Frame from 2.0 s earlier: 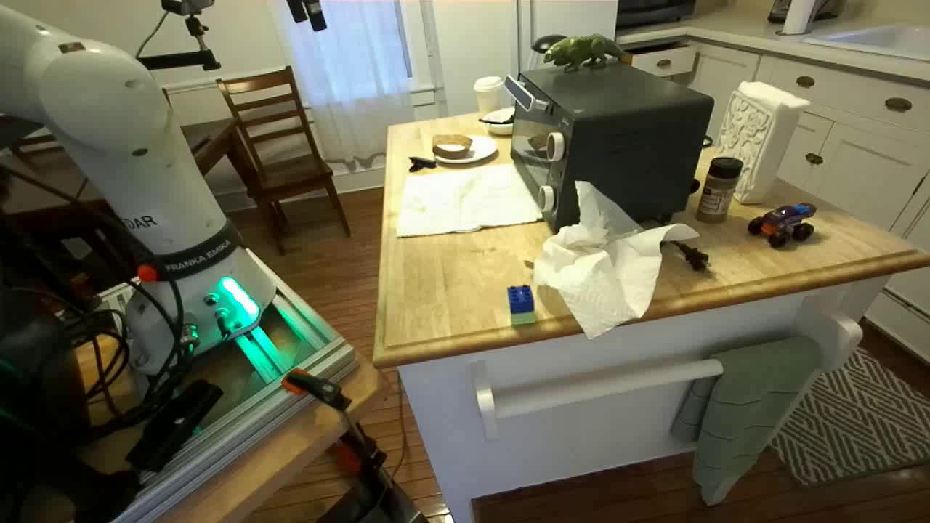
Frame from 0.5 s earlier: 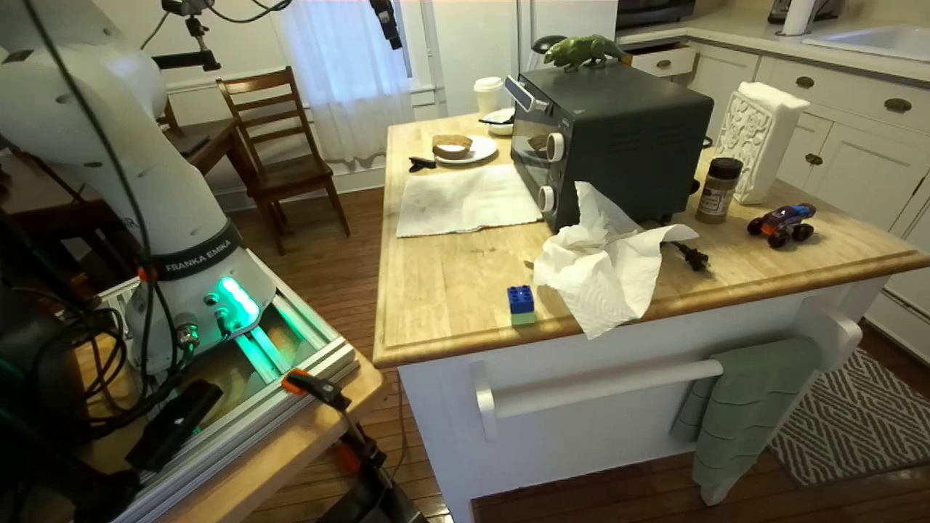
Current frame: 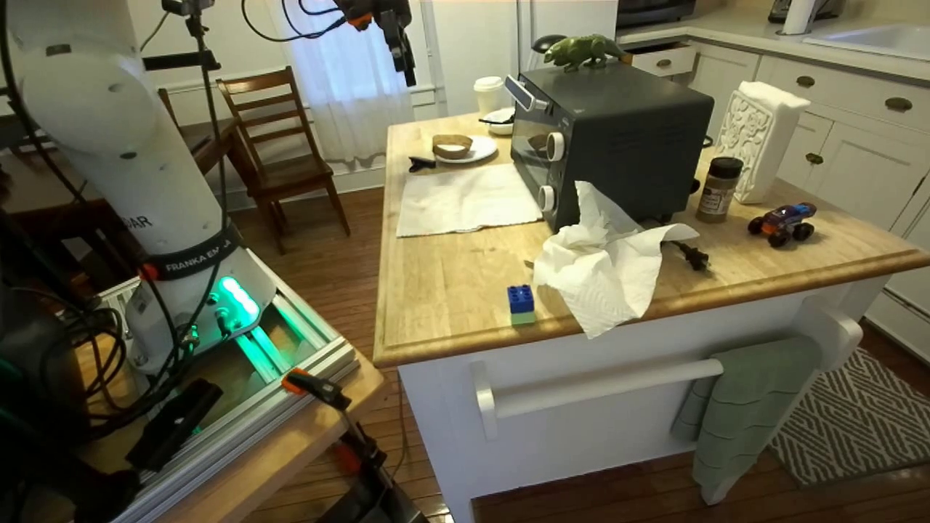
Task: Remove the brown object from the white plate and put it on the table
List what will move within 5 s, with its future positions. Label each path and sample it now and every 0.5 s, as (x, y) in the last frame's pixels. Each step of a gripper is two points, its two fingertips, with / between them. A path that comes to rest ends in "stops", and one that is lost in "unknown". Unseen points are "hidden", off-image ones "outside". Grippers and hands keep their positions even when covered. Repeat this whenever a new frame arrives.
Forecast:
gripper: (403, 70)/(413, 84) (407, 84)/(417, 97) (413, 86)/(426, 97) (425, 106)/(439, 117) (437, 118)/(449, 127) (449, 126)/(460, 136) (447, 130)/(454, 138) (434, 123)/(435, 123) (435, 120)/(437, 122) (438, 125)/(444, 134) (451, 130)/(454, 141)

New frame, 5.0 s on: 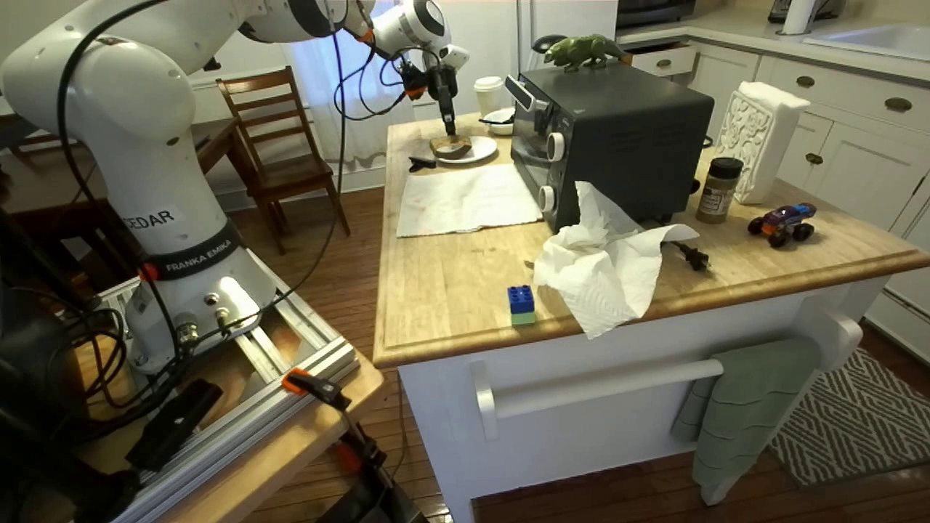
brown bread slice: (450, 145) (453, 145) (448, 137) (423, 123) (435, 114) (450, 116) (460, 121) (452, 127) stops
gripper: (451, 130)/(454, 141) (456, 135)/(457, 140) (447, 129)/(447, 129) (423, 116)/(423, 117) (433, 108)/(433, 108) (454, 113)/(454, 112) (460, 116)/(460, 116) (452, 123)/(453, 123) (450, 124)/(450, 124) (447, 128)/(448, 125) (438, 113)/(441, 104)

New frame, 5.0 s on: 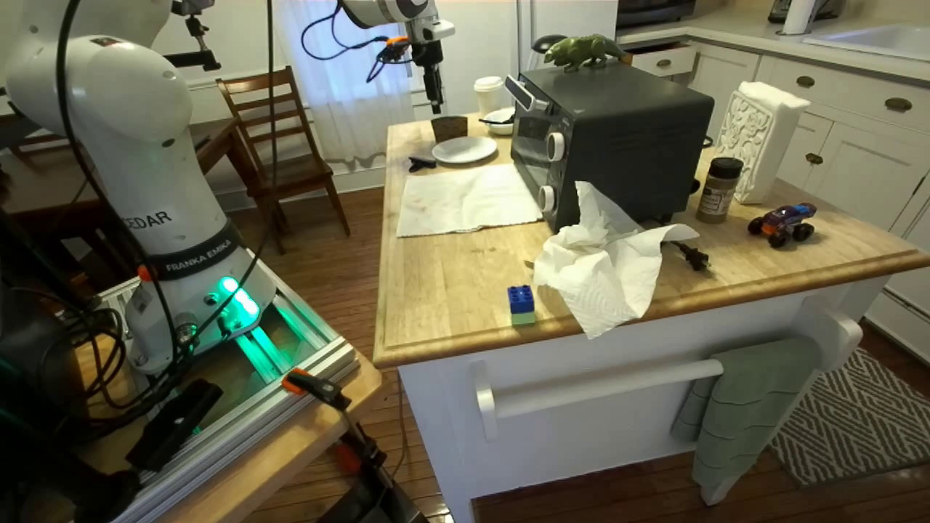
gripper: (438, 113)/(441, 104) (440, 105)/(442, 99) (444, 112)/(444, 112) (447, 116)/(448, 116) (454, 123)/(454, 123) (450, 128)/(453, 123) (447, 126)/(452, 117) (449, 128)/(452, 123) (446, 125)/(446, 125) (445, 125)/(447, 122) (445, 124)/(449, 117)

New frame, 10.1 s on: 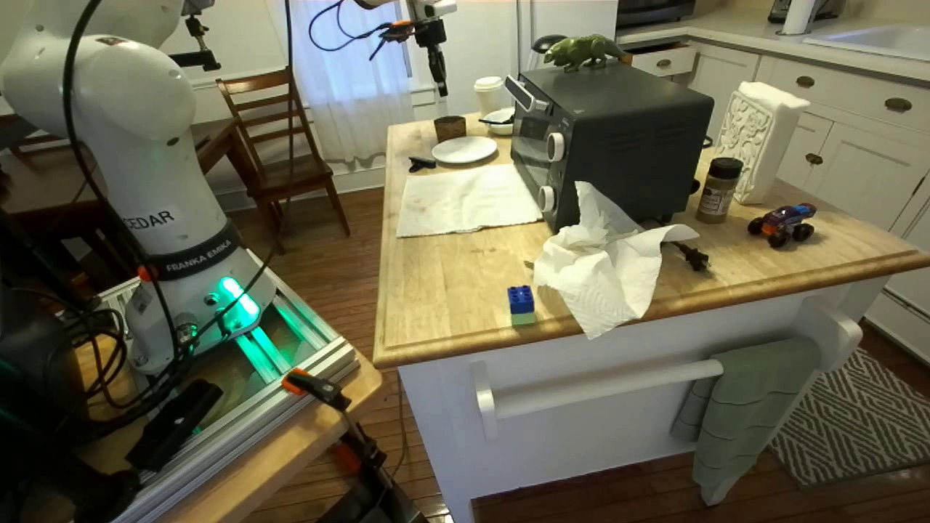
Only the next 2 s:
gripper: (445, 95)/(445, 95) (442, 66)/(442, 66) (425, 47)/(424, 46) (407, 35)/(396, 34) (402, 25)/(379, 18)

